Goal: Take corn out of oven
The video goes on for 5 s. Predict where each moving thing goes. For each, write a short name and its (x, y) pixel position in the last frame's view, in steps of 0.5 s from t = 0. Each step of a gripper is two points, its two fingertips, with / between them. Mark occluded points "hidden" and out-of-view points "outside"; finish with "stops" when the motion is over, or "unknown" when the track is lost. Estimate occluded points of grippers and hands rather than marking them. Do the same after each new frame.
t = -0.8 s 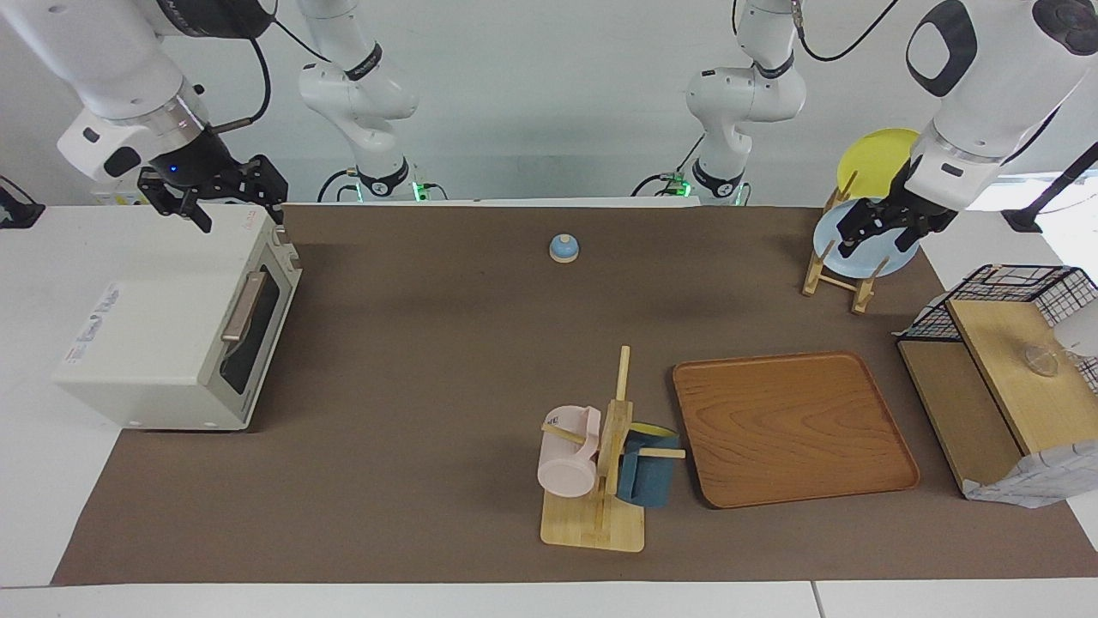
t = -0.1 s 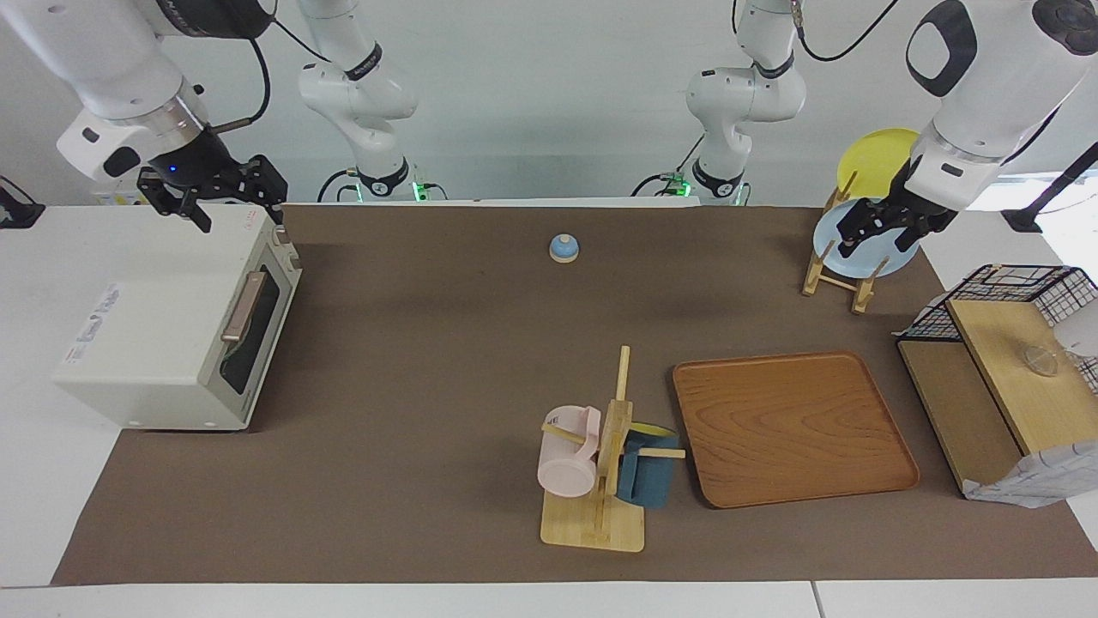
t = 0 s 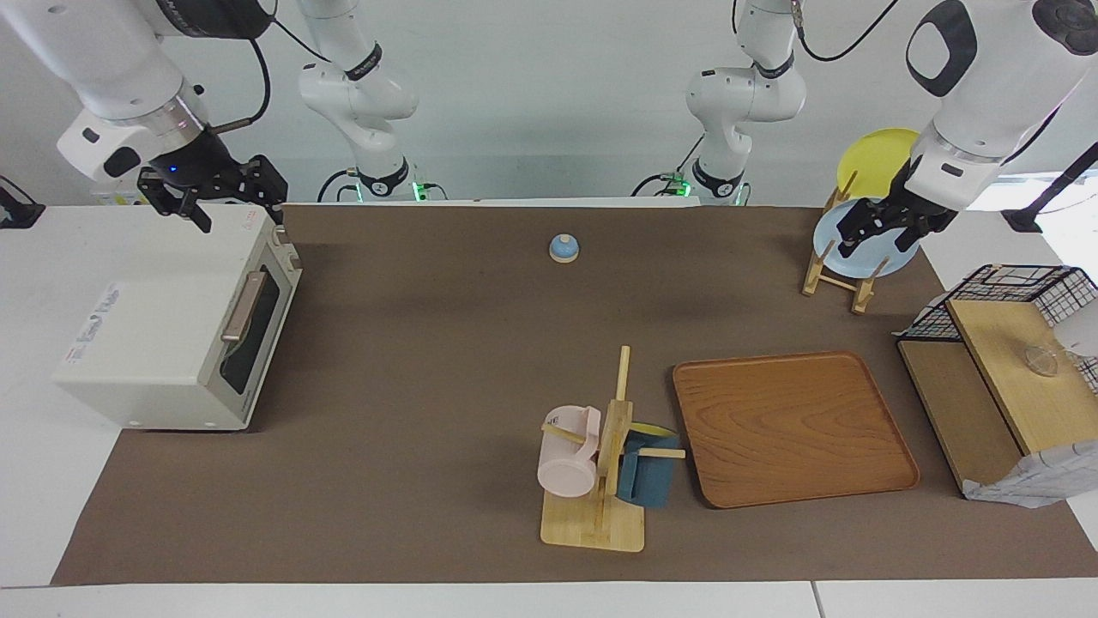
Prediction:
oven door: (257, 331) (257, 331) (257, 331) (257, 331) (257, 331) (257, 331) (269, 337) (305, 352) stops
pale green plate: hidden hidden hidden hidden hidden hidden (224, 330) (243, 331) stops
yellow corn cob: hidden hidden hidden hidden hidden hidden (219, 328) (244, 326) (259, 328) stops
robot's left gripper: (848, 252)/(902, 245) (848, 252)/(902, 245) (843, 231)/(896, 224) (845, 214)/(900, 207) stops
robot's right gripper: (210, 227)/(276, 220) (226, 256)/(271, 252) (251, 287)/(252, 287) (252, 303)/(252, 303) (252, 304)/(253, 304) (254, 305)/(254, 305) (294, 315)/(295, 315) (356, 358)/(356, 358) (386, 369)/(388, 368) (322, 347)/(350, 349) (301, 344)/(329, 346)

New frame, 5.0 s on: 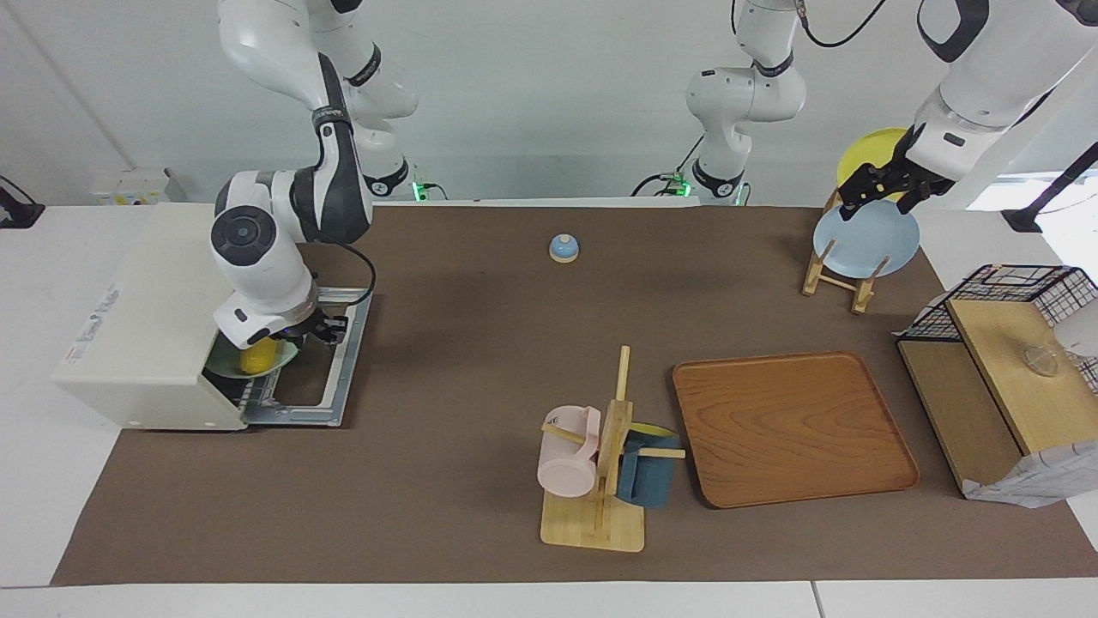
pale green plate: (250, 335) (256, 336) (259, 348) (379, 339) (494, 334) (563, 347) stops
yellow corn cob: (259, 331) (259, 333) (265, 345) (382, 336) (494, 331) (564, 346) (568, 348) (568, 348) (579, 351) (656, 374) (755, 413)
robot's left gripper: (849, 214)/(904, 206) (849, 214)/(904, 206) (849, 214)/(904, 206) (849, 214)/(904, 206) (850, 214)/(905, 206) (848, 214)/(903, 206) (768, 251)/(819, 243) (575, 316)/(617, 304) (555, 363)/(588, 351) (640, 382)/(665, 371) (764, 430)/(791, 420)
robot's right gripper: (301, 344)/(328, 346) (297, 341)/(325, 342) (306, 341)/(309, 341) (389, 328)/(391, 328) (554, 329)/(555, 329) (609, 346)/(615, 347) (509, 346)/(545, 353) (399, 355)/(403, 355) (370, 359)/(370, 359) (359, 361)/(360, 361) (340, 343)/(341, 343)

